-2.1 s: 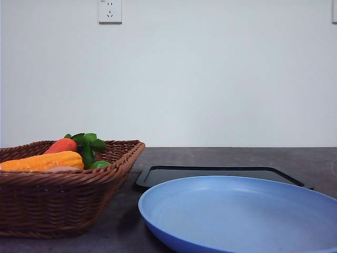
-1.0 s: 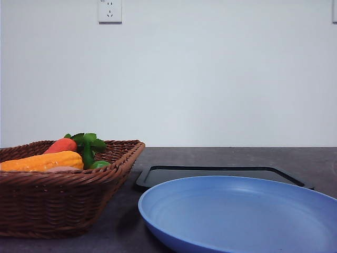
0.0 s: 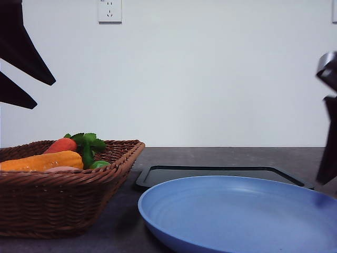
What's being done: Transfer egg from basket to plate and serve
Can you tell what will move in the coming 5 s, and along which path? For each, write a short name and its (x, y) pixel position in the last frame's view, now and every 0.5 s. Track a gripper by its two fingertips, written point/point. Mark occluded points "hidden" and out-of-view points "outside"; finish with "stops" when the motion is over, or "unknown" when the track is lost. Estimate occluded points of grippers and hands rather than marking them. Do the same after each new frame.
blue plate: (246, 217) (248, 218) (254, 212) (275, 157) (281, 139) (281, 139) (276, 142) (267, 146) (259, 150) (259, 153) (264, 175)
brown egg: (62, 183) (62, 183) (62, 183) (62, 183) hidden hidden hidden hidden (246, 96) (252, 123) (261, 153)
left gripper: (54, 83)/(35, 106) (56, 81)/(34, 109) (60, 86)/(35, 115) (77, 140)/(59, 139) (64, 190)/(56, 181) (66, 195)/(59, 186) (116, 173)/(101, 167) (191, 138)/(163, 137) (265, 102)/(224, 106) (276, 131)/(233, 128) (274, 123)/(232, 131)
right gripper: (320, 182)/(336, 193) (315, 196)/(331, 206) (322, 206)/(334, 216) outside outside outside outside outside (333, 149)/(336, 161) (334, 150)/(336, 162) outside

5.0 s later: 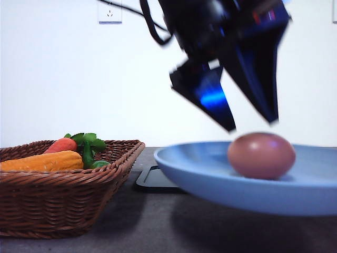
blue plate: (264, 177) (239, 158) (215, 160) (216, 169) stops
brown egg: (261, 155) (257, 151) (226, 159) (227, 167) stops
left gripper: (273, 122)/(232, 130) outside outside outside outside (95, 16)/(90, 14) outside outside outside outside outside
right gripper: outside (293, 156)/(304, 159) (258, 159)/(269, 160) (257, 159)/(274, 169) (274, 138)/(287, 147) (296, 95)/(300, 95) (305, 69)/(309, 70) (309, 61)/(312, 62) stops

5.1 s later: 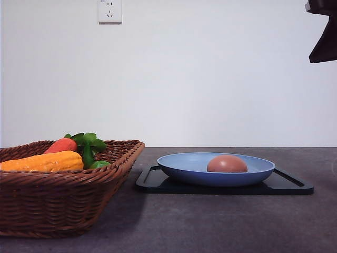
right gripper: (310, 61)/(313, 62) (313, 58)/(316, 59) (316, 53)/(320, 55) outside outside outside outside outside outside outside outside

